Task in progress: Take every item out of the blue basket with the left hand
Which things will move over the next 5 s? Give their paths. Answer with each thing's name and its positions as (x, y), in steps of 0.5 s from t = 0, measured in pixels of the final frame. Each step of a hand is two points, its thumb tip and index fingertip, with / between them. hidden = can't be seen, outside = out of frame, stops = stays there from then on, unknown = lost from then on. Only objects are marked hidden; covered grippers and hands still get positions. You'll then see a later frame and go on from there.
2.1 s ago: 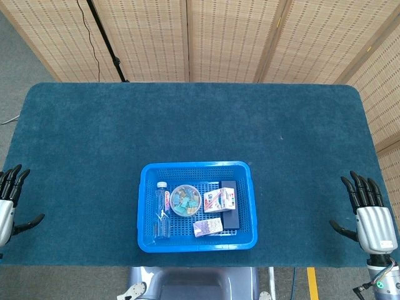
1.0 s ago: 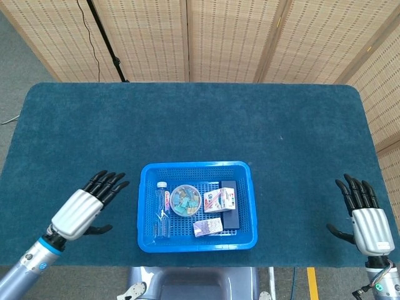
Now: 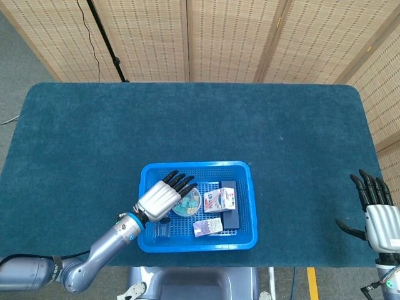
clear tub of binder clips: (186, 201) (186, 201) (186, 200) (177, 186) (149, 155) (119, 144) (127, 149) stops
left robot hand: (170, 219)/(197, 185) (175, 219)/(200, 185) (181, 217)/(203, 186) (173, 204)/(190, 171) (149, 176)/(157, 134) (121, 161)/(123, 125) (127, 175)/(132, 131) (153, 205)/(171, 160) (194, 221)/(217, 179) (215, 217)/(233, 177) (221, 216)/(238, 175)
right robot hand: (336, 220)/(351, 175) (338, 219)/(353, 174) (338, 219)/(353, 173) (337, 219)/(352, 174) (334, 221)/(348, 175) (329, 221)/(338, 176) (329, 221)/(340, 176) (330, 221)/(341, 175) (331, 219)/(343, 174) (333, 218)/(346, 172) (335, 217)/(348, 171)

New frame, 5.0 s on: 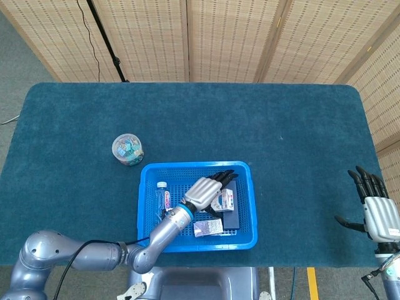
white milk carton: (217, 201) (216, 196) (184, 177) (115, 157) (101, 167) (116, 169) stops
purple juice carton: (208, 227) (208, 227) (208, 227) (208, 227) (208, 227) (208, 227) (208, 227) (208, 227) (208, 227) (210, 224) (214, 217)
left robot hand: (221, 216)/(238, 175) (223, 205)/(228, 191) (190, 187)/(195, 170) (120, 168)/(125, 147) (109, 183)/(116, 154) (135, 209)/(154, 166) (168, 230)/(196, 190) (189, 239)/(218, 201) (198, 239)/(225, 201) (203, 235)/(226, 203) (210, 227)/(224, 209)
right robot hand: (335, 217)/(348, 171) (335, 217)/(348, 171) (333, 218)/(347, 172) (329, 221)/(340, 175) (325, 222)/(335, 175) (330, 218)/(342, 172) (337, 216)/(351, 169) stops

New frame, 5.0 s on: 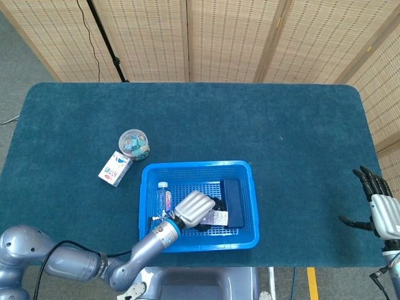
purple juice carton: (214, 217) (186, 169) (109, 153) (128, 177) (133, 204) stops
clear water bottle: (163, 211) (163, 211) (163, 211) (163, 211) (163, 211) (163, 211) (163, 211) (171, 211) (184, 211) (191, 211) (188, 211)
left robot hand: (210, 227)/(224, 209) (185, 181)/(194, 158) (110, 164)/(113, 142) (119, 175)/(121, 138) (140, 185)/(149, 140) (179, 207)/(209, 179) (217, 210)/(242, 198) (223, 212)/(249, 201) (223, 214)/(248, 203) (227, 215)/(249, 207) (223, 214)/(242, 209)
right robot hand: (339, 216)/(353, 170) (338, 219)/(351, 172) (329, 219)/(339, 173) (328, 220)/(337, 174) (329, 219)/(339, 173) (333, 217)/(345, 171) (336, 217)/(349, 171) (336, 217)/(349, 171) (337, 217)/(349, 172) stops

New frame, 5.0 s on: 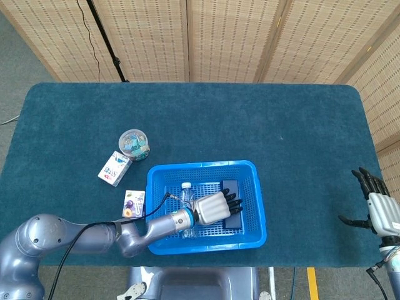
dark blue box: (231, 204) (219, 204) (219, 204) (219, 206) (204, 192) (156, 162) (106, 171) (127, 173) stops
clear water bottle: (188, 211) (176, 211) (174, 211) (179, 212) stops
blue plastic basket: (206, 208) (206, 208) (206, 208) (211, 207) stops
left robot hand: (223, 214)/(242, 209) (211, 211)/(233, 202) (214, 212)/(239, 204) (213, 213)/(236, 203) (196, 199)/(221, 182) (147, 172)/(168, 147) (104, 182)/(116, 155) (136, 188)/(157, 154) (197, 202)/(226, 190) (206, 216)/(233, 208) (196, 217)/(224, 209)
right robot hand: (339, 216)/(352, 171) (338, 216)/(351, 171) (339, 216)/(352, 171) (338, 216)/(352, 171) (336, 218)/(348, 172) (332, 221)/(342, 174) (328, 221)/(338, 174) (331, 220)/(342, 173) (335, 218)/(348, 172) stops

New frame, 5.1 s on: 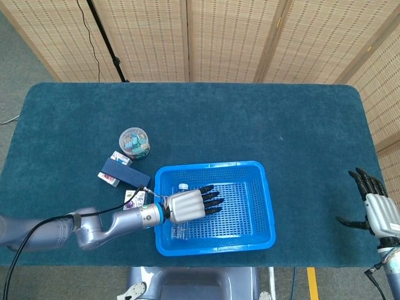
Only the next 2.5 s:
clear water bottle: (181, 212) (204, 212) (210, 211) (207, 210) (206, 187) (137, 154)
left robot hand: (194, 217)/(222, 209) (195, 218)/(221, 211) (199, 219)/(226, 212) (203, 218)/(225, 213) (204, 197)/(223, 188) (135, 159)/(148, 143)

